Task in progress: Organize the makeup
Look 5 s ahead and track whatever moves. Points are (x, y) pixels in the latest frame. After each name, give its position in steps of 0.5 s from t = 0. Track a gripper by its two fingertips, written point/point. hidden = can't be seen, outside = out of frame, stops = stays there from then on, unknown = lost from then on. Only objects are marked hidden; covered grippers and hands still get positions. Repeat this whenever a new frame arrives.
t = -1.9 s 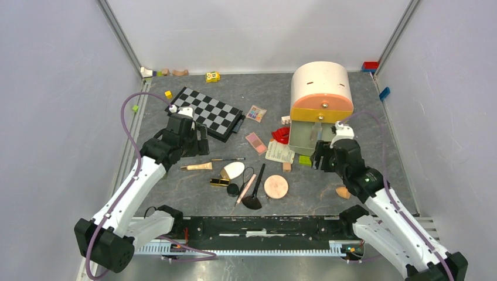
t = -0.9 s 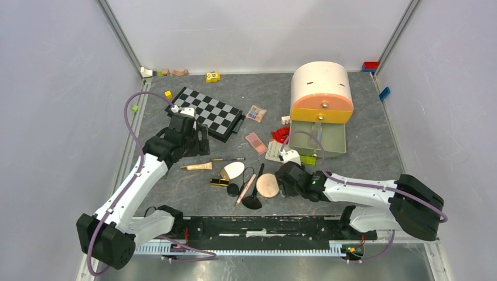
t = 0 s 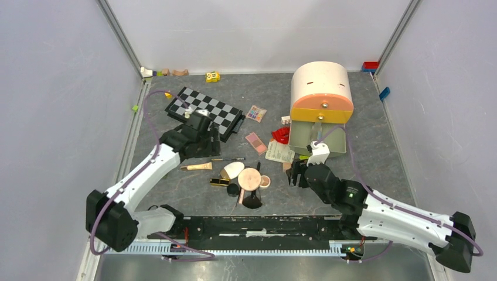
white oval bottle with gold cap: (232, 171) (232, 171) (233, 172) (231, 174) (228, 163) (251, 151) (278, 142) (297, 136) (298, 131) (302, 135) (314, 144)
robot's left gripper: (200, 154)/(219, 152) (215, 164)/(232, 164) (225, 169)/(242, 170) (231, 171)/(236, 171) (229, 157)/(235, 157) (253, 140)/(258, 140) (286, 132)/(290, 133) (302, 126)/(307, 127) (300, 121)/(305, 122) (295, 122)/(303, 123) (293, 121)/(304, 123)
robot's right gripper: (287, 171)/(303, 168) (294, 176)/(310, 174) (294, 177)/(310, 175) (294, 178)/(310, 175) (299, 177)/(315, 176) (311, 173)/(327, 174) (318, 173)/(334, 176) stops

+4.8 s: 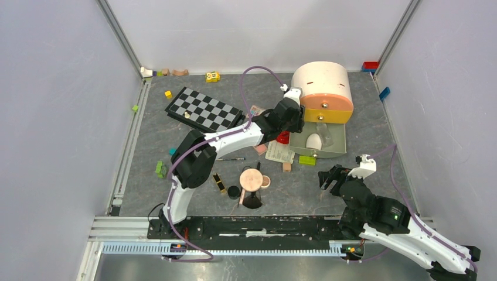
grey-green drawer: (317, 138) (317, 138) (317, 138) (317, 138) (317, 138) (317, 137) (319, 135) (319, 128) (320, 120) (319, 115) (319, 114)
robot's left gripper: (294, 121)/(304, 124) (285, 110)/(297, 113) (230, 135)/(247, 139) (177, 138)/(197, 135) (177, 147)/(195, 144) (179, 147)/(196, 145) (178, 141)/(196, 138) stops
robot's right gripper: (319, 172)/(336, 175) (319, 172)/(336, 175) (314, 170)/(335, 171) (307, 155)/(329, 154) (310, 157)/(329, 157) (309, 156)/(324, 156) (311, 150)/(326, 151) (310, 141)/(325, 142) (310, 131)/(324, 131) (310, 125)/(322, 124) (310, 124)/(320, 123)

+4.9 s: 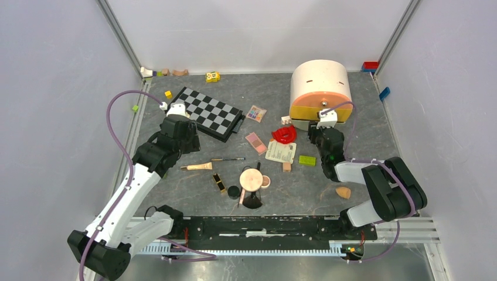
yellow drawer: (320, 105) (320, 105) (320, 104) (319, 100) (319, 100) (319, 100) (318, 100) (318, 112) (317, 119) (316, 122) (315, 125)
robot's right gripper: (310, 124)/(320, 123) (310, 120)/(320, 119) (317, 127)/(318, 127) (316, 120)/(316, 120) (315, 121)/(327, 121) (313, 111)/(323, 111) (316, 111)/(320, 111) (317, 124)/(321, 125) (313, 133)/(317, 133) (313, 136)/(317, 136) (312, 138)/(316, 138)

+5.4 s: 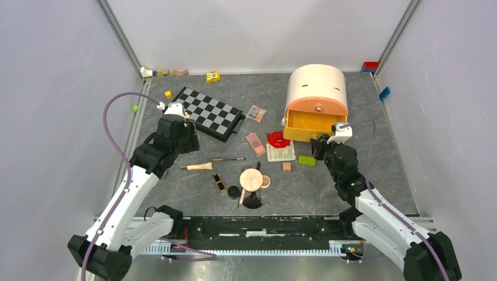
yellow drawer: (315, 126) (315, 128) (315, 130) (314, 131) (314, 132) (314, 133) stops
robot's right gripper: (312, 139)/(315, 139) (311, 142)/(315, 142) (311, 145)/(315, 144) (311, 146)/(315, 145) (310, 147)/(313, 147) (310, 148)/(314, 148) (310, 149)/(314, 148) (310, 151)/(313, 150) (311, 153)/(314, 152) stops

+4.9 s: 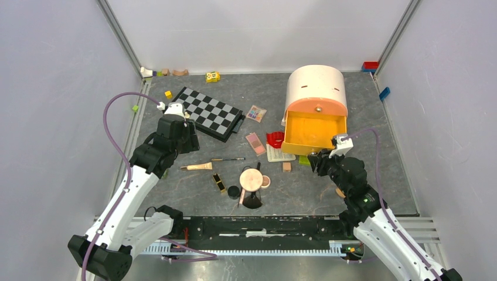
robot's left gripper: (181, 142)/(197, 140) (181, 142)/(197, 140) (181, 142)/(197, 140) (186, 142)/(202, 141) (224, 107)/(240, 107) (247, 94)/(264, 97) (247, 105)/(264, 110) (253, 109)/(269, 116) (251, 109)/(267, 116) stops
robot's right gripper: (309, 156)/(315, 154) (306, 157)/(319, 154) (317, 153)/(332, 152) (324, 150)/(341, 150) (322, 157)/(339, 156) (323, 161)/(341, 159) (321, 165)/(339, 162) stops

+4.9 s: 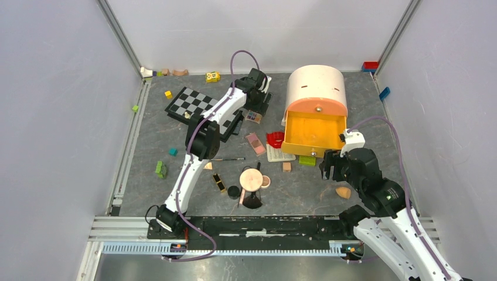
small multicolour eyeshadow palette: (255, 116) (251, 111) (256, 108) (283, 121) (303, 132) (307, 135) (307, 137) stops
robot's left gripper: (252, 110)/(265, 115) (250, 105)/(264, 109) (247, 97)/(264, 101) (284, 115)/(304, 119) (296, 120)/(315, 124) (297, 125)/(315, 129) (295, 128)/(313, 132) (295, 129)/(312, 133) (296, 128)/(317, 133) (303, 119)/(325, 124) (258, 116)/(282, 120)
robot's right gripper: (320, 165)/(339, 163) (321, 165)/(339, 163) (324, 165)/(343, 163) (349, 154)/(370, 157) (355, 155)/(378, 159) (360, 158)/(383, 162) stops

